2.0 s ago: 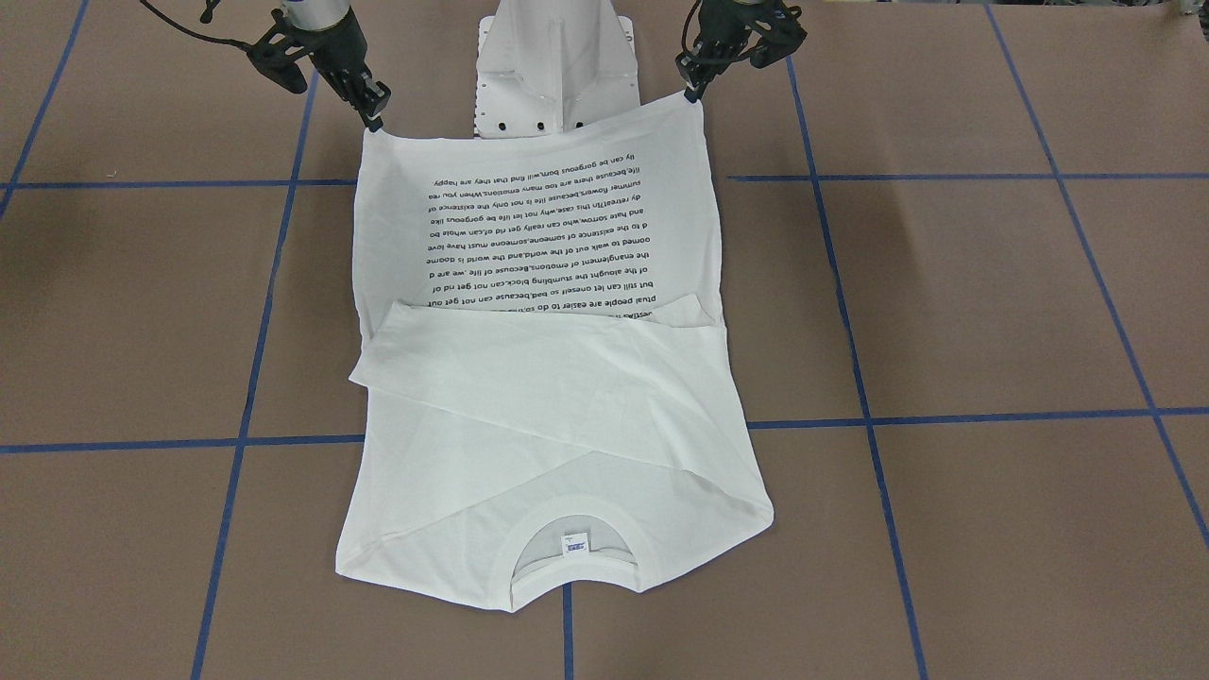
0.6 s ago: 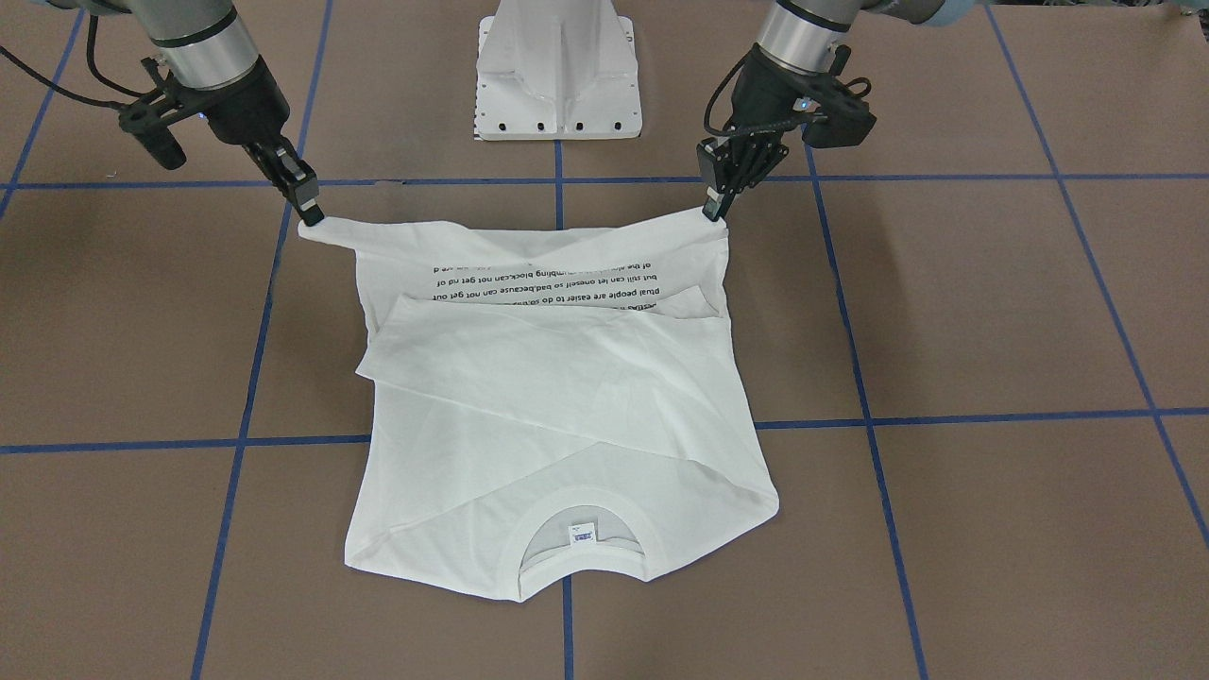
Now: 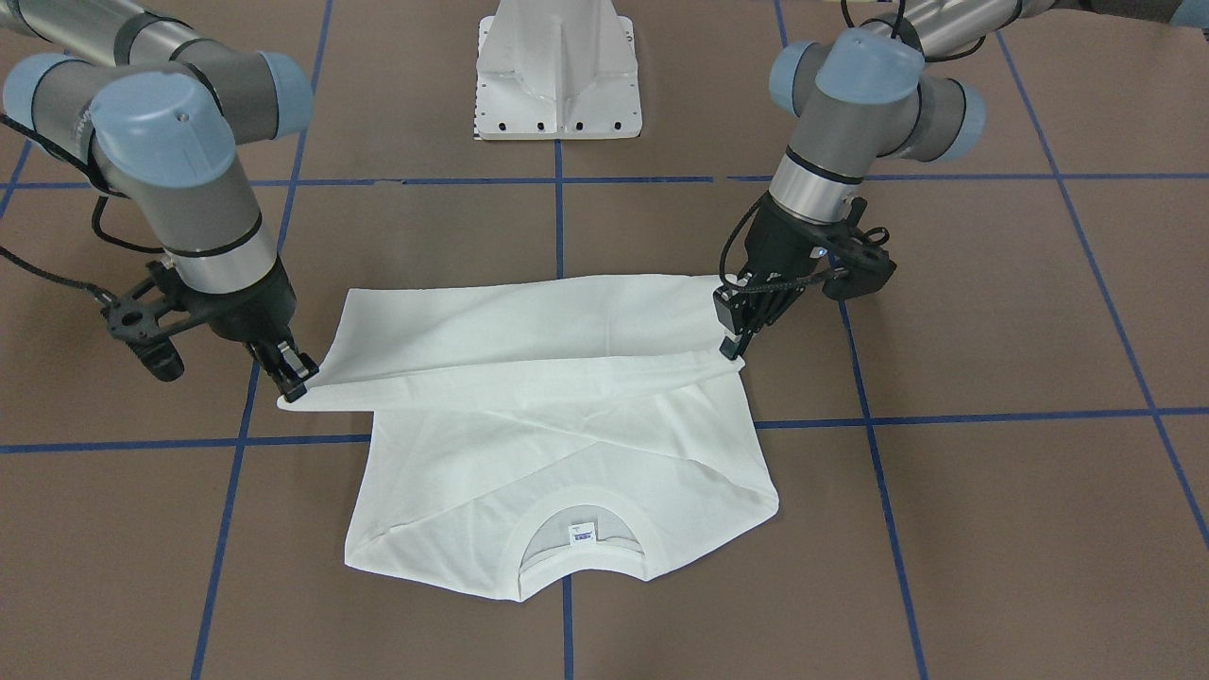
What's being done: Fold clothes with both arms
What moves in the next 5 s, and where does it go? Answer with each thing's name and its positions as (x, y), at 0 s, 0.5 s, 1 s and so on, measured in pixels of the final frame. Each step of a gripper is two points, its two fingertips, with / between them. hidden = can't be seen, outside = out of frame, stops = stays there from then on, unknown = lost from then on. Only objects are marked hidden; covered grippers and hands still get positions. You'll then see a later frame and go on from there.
white t-shirt: (553, 427) (556, 434) (557, 437) (557, 437) (557, 438) (557, 438) (557, 438) (557, 438) (557, 438) (530, 413) (494, 378)
robot's left gripper: (729, 354)/(728, 355) (754, 441)/(753, 441) (774, 474)/(773, 474) (777, 477)/(776, 478) (791, 472)/(774, 478) (796, 470)/(775, 477) (797, 467)/(775, 475) (796, 466)/(774, 473) (787, 443)/(765, 450) (768, 398)/(748, 404) (748, 308)/(730, 310)
robot's right gripper: (298, 392)/(297, 391) (326, 494)/(325, 493) (344, 523)/(343, 522) (348, 531)/(347, 530) (366, 542)/(339, 516) (383, 443)/(343, 404) (380, 349)/(345, 315) (378, 353)/(347, 320) (373, 345)/(359, 331) (364, 327)/(364, 326) (350, 216)/(349, 215)

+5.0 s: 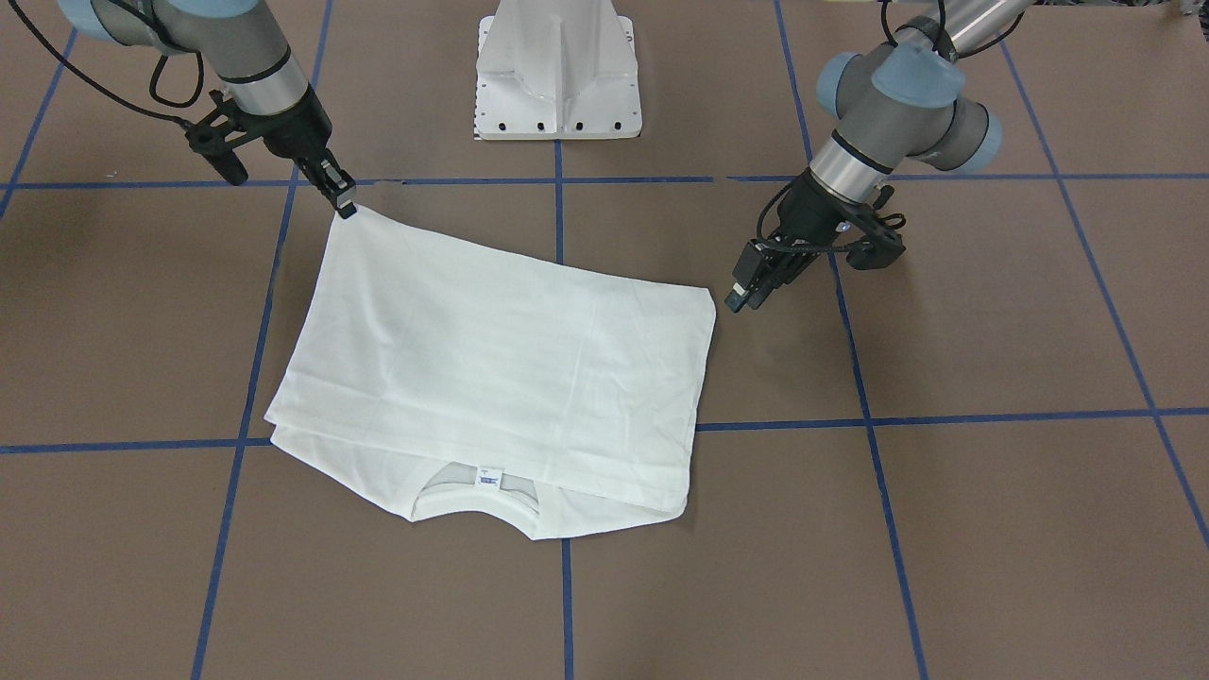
white t-shirt: (495, 380) (455, 303) (445, 275) (440, 255) (435, 234) (435, 234) (436, 237) (445, 254) (476, 307) (501, 347) (525, 386)
robot's left gripper: (749, 310)/(731, 313) (715, 247)/(697, 248) (662, 216)/(640, 222) (635, 201)/(611, 209) (633, 205)/(609, 213) (634, 219)/(614, 226) (624, 231)/(623, 231) (627, 250)/(626, 251) (652, 344)/(651, 344) (673, 490)/(671, 490) (679, 542)/(677, 543)
robot's right gripper: (349, 219)/(348, 218) (367, 119)/(366, 118) (382, 70)/(381, 69) (378, 58)/(377, 57) (377, 56)/(376, 55) (378, 55)/(377, 55) (381, 60)/(375, 54) (391, 84)/(356, 50) (389, 118)/(354, 77) (406, 174)/(370, 131) (400, 209)/(359, 168)

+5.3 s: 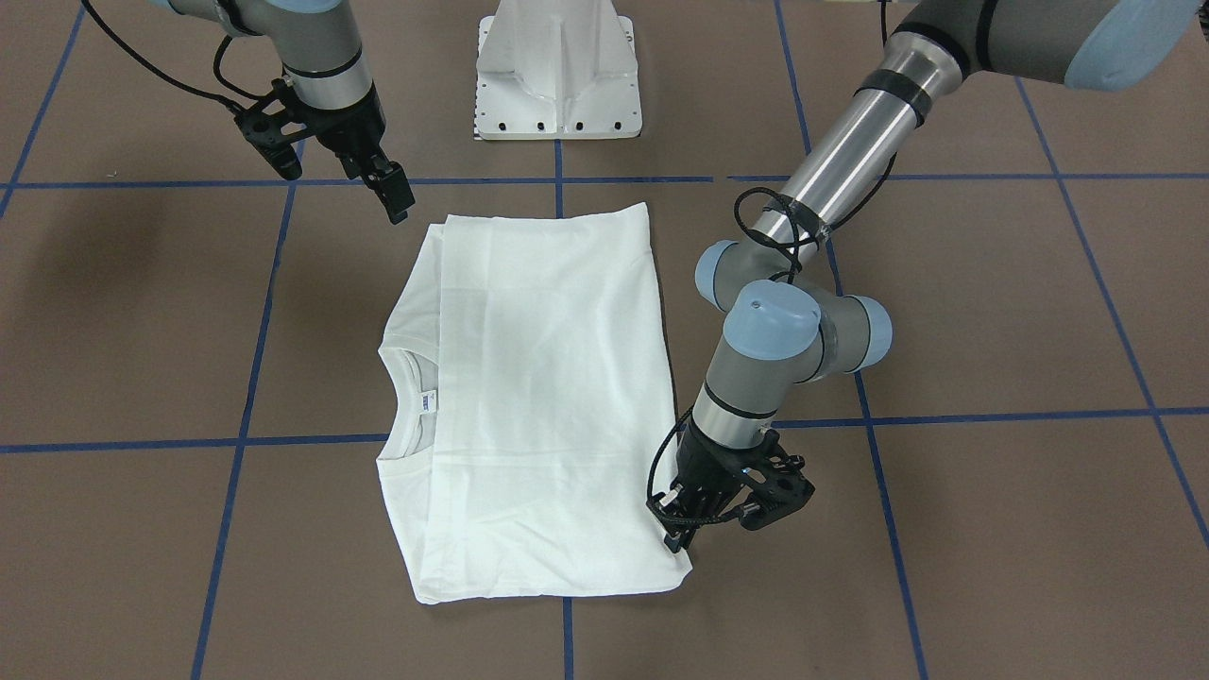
robot's left gripper: (674, 546)/(668, 548) (679, 505)/(655, 513) (696, 434)/(670, 441) (697, 421)/(670, 428) (699, 422)/(672, 429) (698, 416)/(670, 423) (698, 416)/(671, 422) (698, 415)/(670, 422) (696, 412)/(669, 419) (675, 316)/(651, 321) (658, 232)/(635, 238)
robot's right gripper: (400, 222)/(359, 181) (415, 237)/(375, 198) (437, 242)/(402, 203) (455, 239)/(427, 201) (454, 248)/(431, 211) (455, 257)/(434, 219) (457, 259)/(438, 225) (452, 251)/(444, 237) (451, 239)/(449, 237) (446, 228)/(445, 225) (446, 223)/(444, 220)

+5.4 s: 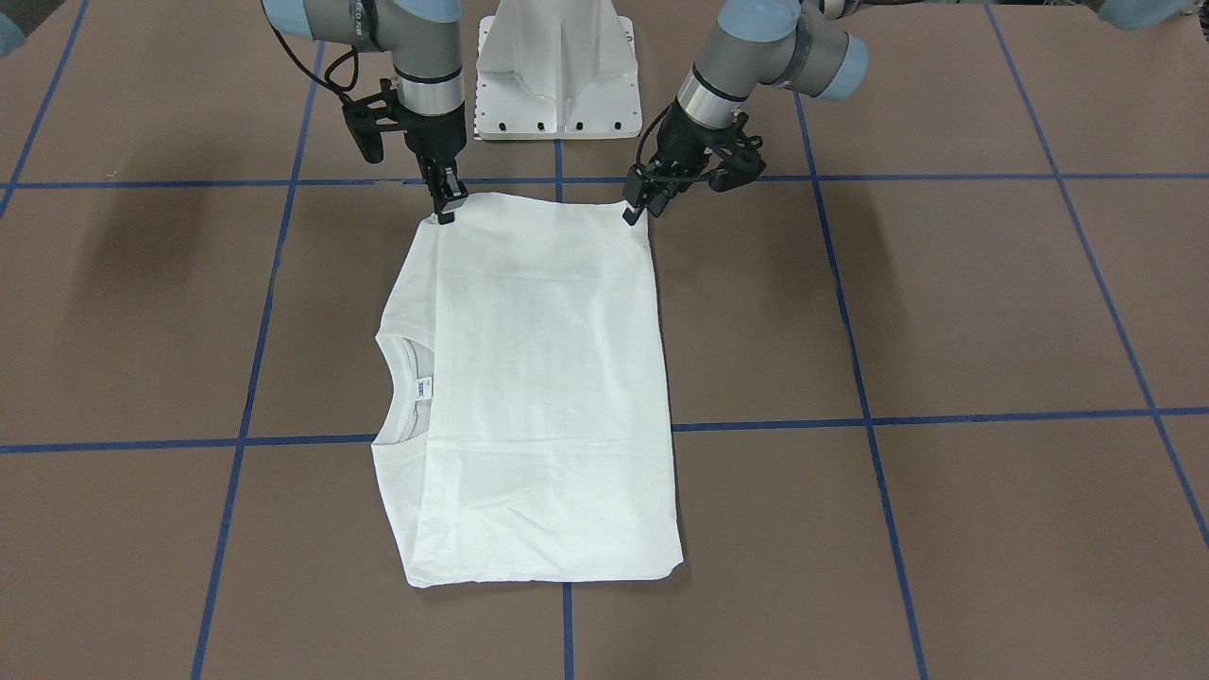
white t-shirt: (533, 391) (535, 383) (538, 374) (540, 366) (541, 346) (541, 324) (542, 303) (548, 331) (554, 359) (552, 368) (548, 370)
robot's left gripper: (650, 217)/(627, 224) (647, 212)/(626, 219) (641, 212)/(629, 216) (640, 193)/(640, 193) (650, 119)/(649, 120) (643, 80)/(642, 80) (632, 212)/(631, 212) (641, 302)/(640, 302) (668, 373)/(667, 373) (741, 438)/(709, 452) (785, 433)/(730, 447)
robot's right gripper: (446, 222)/(444, 219) (447, 222)/(446, 219) (450, 221)/(448, 218) (455, 207)/(453, 204) (460, 132)/(458, 129) (442, 115)/(439, 112) (445, 203)/(443, 201) (450, 293)/(447, 290) (459, 385)/(456, 381) (397, 493)/(362, 459) (300, 507)/(244, 463)

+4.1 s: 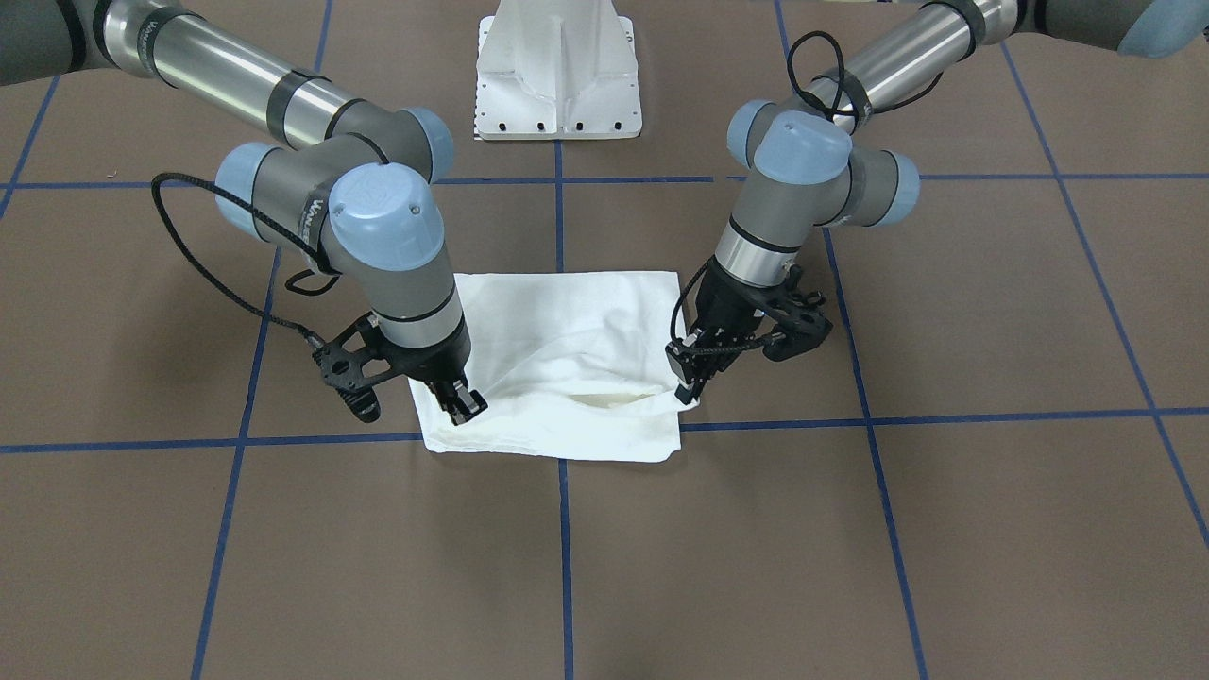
robot's left gripper: (686, 399)/(682, 400) (752, 439)/(711, 455) (808, 427)/(750, 435) (963, 393)/(895, 382) (1199, 359)/(1119, 336) outside outside outside outside outside outside
robot's right gripper: (457, 415)/(451, 408) (371, 506)/(324, 463) (265, 498)/(207, 457) (89, 445)/(20, 421) outside outside outside outside outside outside outside

